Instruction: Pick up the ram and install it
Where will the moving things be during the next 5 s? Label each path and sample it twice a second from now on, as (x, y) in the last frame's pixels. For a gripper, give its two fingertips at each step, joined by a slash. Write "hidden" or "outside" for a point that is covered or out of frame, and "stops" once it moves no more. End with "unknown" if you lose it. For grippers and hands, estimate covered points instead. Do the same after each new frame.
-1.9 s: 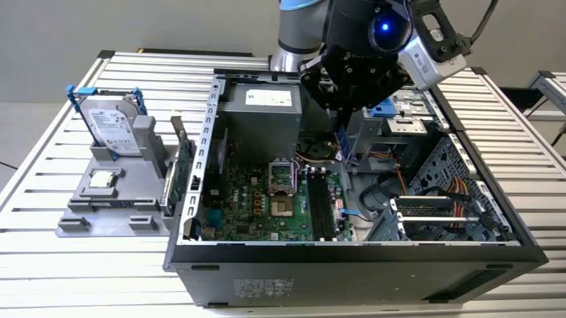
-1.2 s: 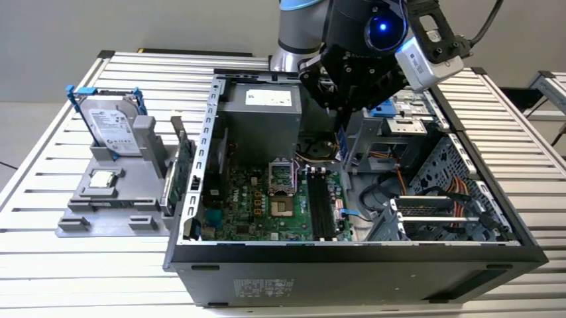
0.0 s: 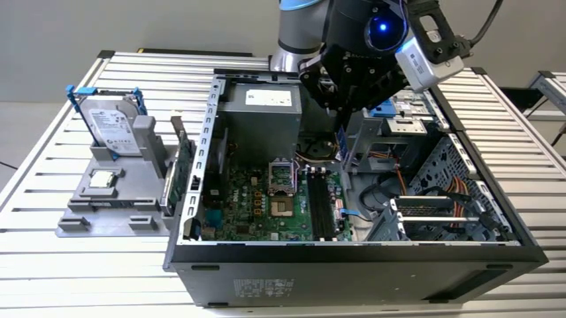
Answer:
blue RAM stick: (341, 144) (343, 145) (346, 146) (348, 147) (350, 148) (351, 149) (352, 151) (352, 152) stops
gripper: (338, 128)/(338, 128) (339, 129)/(339, 129) (342, 129)/(342, 129) (345, 130)/(345, 130) (347, 132)/(347, 132) (347, 133)/(347, 133) (348, 135)/(348, 135) (347, 137)/(347, 137) stops

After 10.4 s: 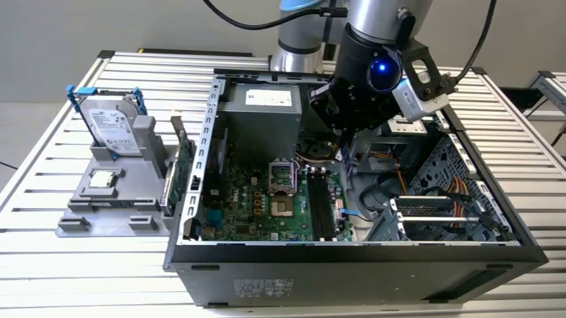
blue RAM stick: (346, 159) (346, 160) (345, 161) (345, 162) (345, 162) (345, 164) (346, 166) (346, 168) (347, 170) (347, 172) (347, 175)
gripper: (343, 144)/(343, 144) (343, 145)/(343, 145) (343, 145)/(343, 145) (342, 147)/(342, 147) (342, 148)/(342, 148) (342, 148)/(342, 148) (342, 150)/(342, 150) (343, 152)/(343, 152) (344, 155)/(344, 155) (344, 157)/(344, 157) (344, 160)/(344, 160)

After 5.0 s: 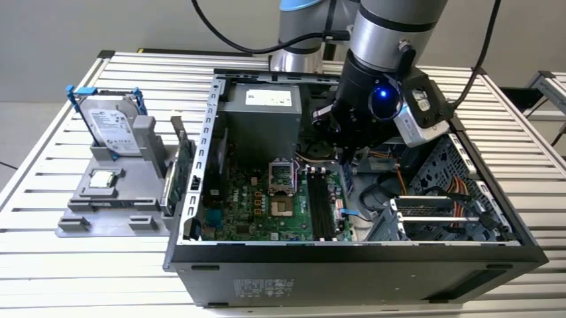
blue RAM stick: (347, 175) (347, 177) (347, 178) (346, 180) (346, 182) (345, 185) (344, 186) (343, 189) (343, 190) stops
gripper: (344, 160)/(344, 160) (344, 162)/(344, 162) (344, 164)/(344, 164) (344, 166)/(344, 166) (343, 169)/(343, 169) (343, 171)/(343, 171) (342, 173)/(342, 173) (341, 175)/(341, 175) (341, 177)/(341, 177) stops

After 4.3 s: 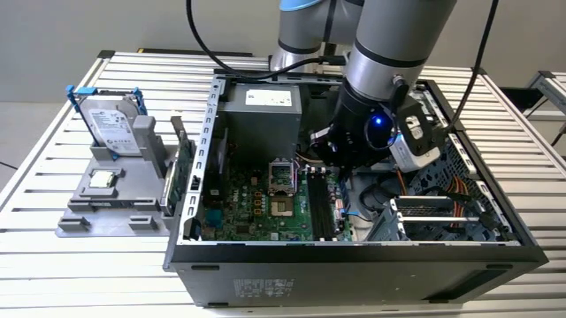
blue RAM stick: (343, 191) (343, 192) (343, 195) (342, 198) (341, 201) (340, 203) (339, 205) (339, 207) (338, 209) stops
gripper: (341, 178)/(341, 178) (341, 180)/(341, 180) (341, 183)/(341, 183) (340, 186)/(340, 186) (339, 189)/(339, 189) (338, 190)/(338, 190) (337, 191)/(337, 191) (336, 193)/(336, 193) (335, 195)/(335, 195) stops

